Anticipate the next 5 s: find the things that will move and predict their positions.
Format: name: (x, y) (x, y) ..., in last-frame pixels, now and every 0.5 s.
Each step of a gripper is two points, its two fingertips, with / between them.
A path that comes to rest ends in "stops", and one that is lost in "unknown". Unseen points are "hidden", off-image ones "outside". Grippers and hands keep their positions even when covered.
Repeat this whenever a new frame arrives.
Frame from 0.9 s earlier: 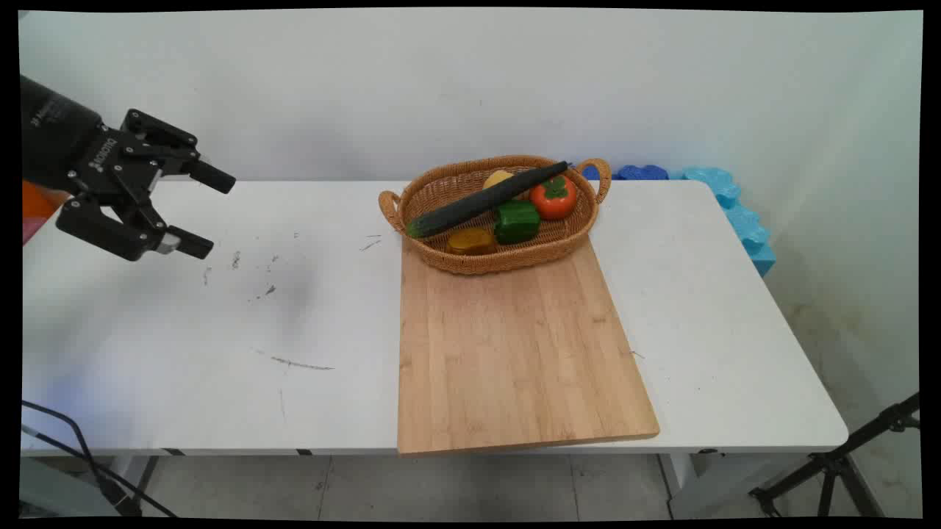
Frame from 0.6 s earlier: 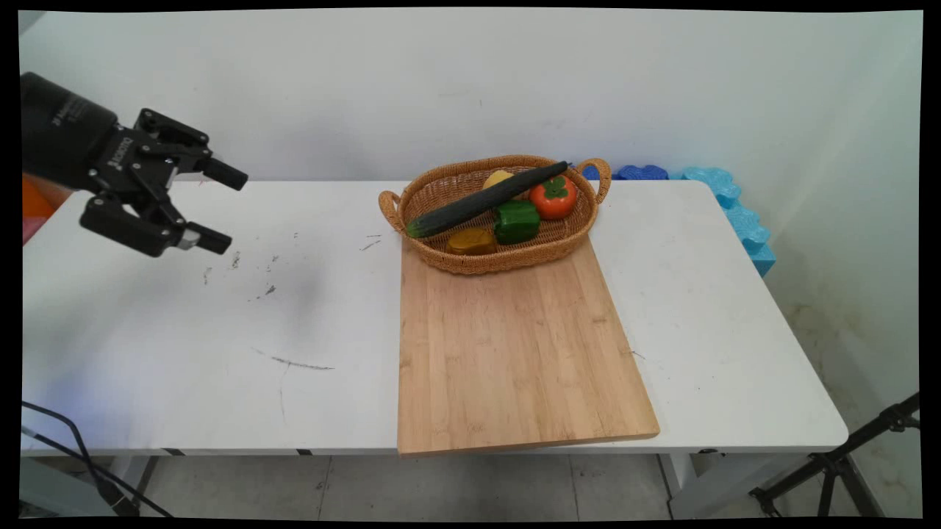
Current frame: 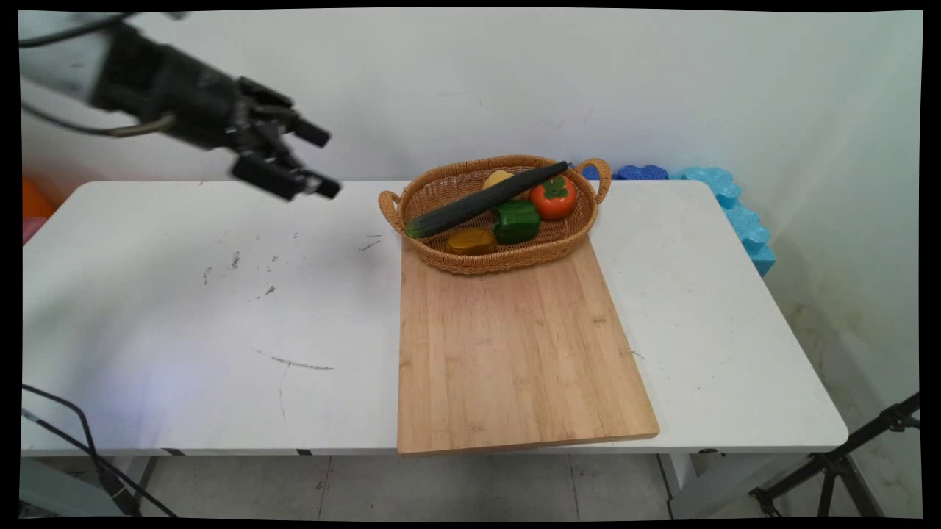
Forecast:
long dark green cucumber: (485, 200) (485, 200) (485, 200) (485, 200) (485, 200) (489, 185) (493, 168) (490, 189) (483, 238) (484, 267) (488, 289)
black two-finger gripper: (338, 191)/(326, 140) (420, 167)/(395, 127) (457, 186)/(437, 159) (481, 200)/(466, 177) (493, 210)/(478, 188) (492, 195)/(481, 177) (490, 177)/(482, 163) (482, 203)/(480, 184) (471, 254)/(470, 233) (470, 284)/(470, 263) (474, 307)/(473, 285)

